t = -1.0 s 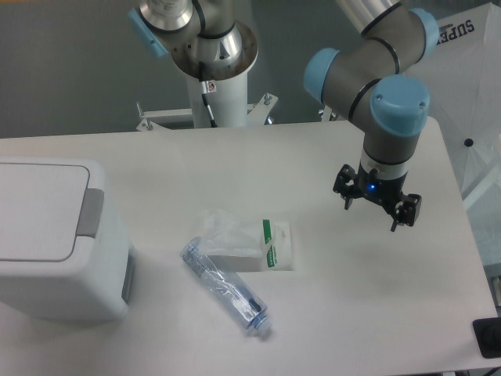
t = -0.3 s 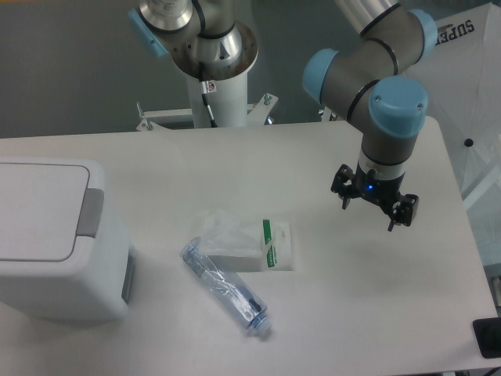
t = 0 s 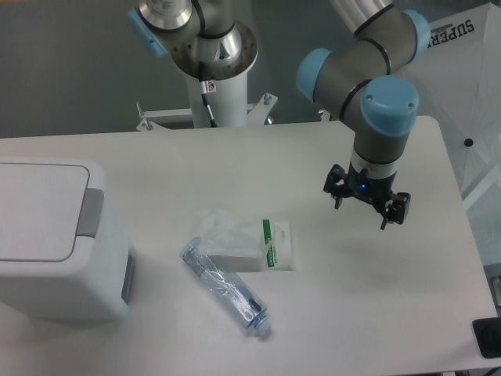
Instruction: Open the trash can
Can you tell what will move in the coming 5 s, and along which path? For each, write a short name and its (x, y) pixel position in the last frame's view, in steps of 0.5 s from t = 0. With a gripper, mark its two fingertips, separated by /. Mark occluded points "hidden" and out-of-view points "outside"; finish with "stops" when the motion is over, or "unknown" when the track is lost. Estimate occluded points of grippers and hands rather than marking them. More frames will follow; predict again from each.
gripper: (382, 225)/(341, 206) (357, 232)/(312, 217) (320, 246)/(269, 237) (257, 261)/(200, 257) (196, 258)/(134, 251) (164, 237)/(102, 227) (152, 227)/(91, 214) (155, 230)/(95, 218) (154, 231)/(94, 219) (184, 233)/(121, 221) (272, 237)/(214, 223)

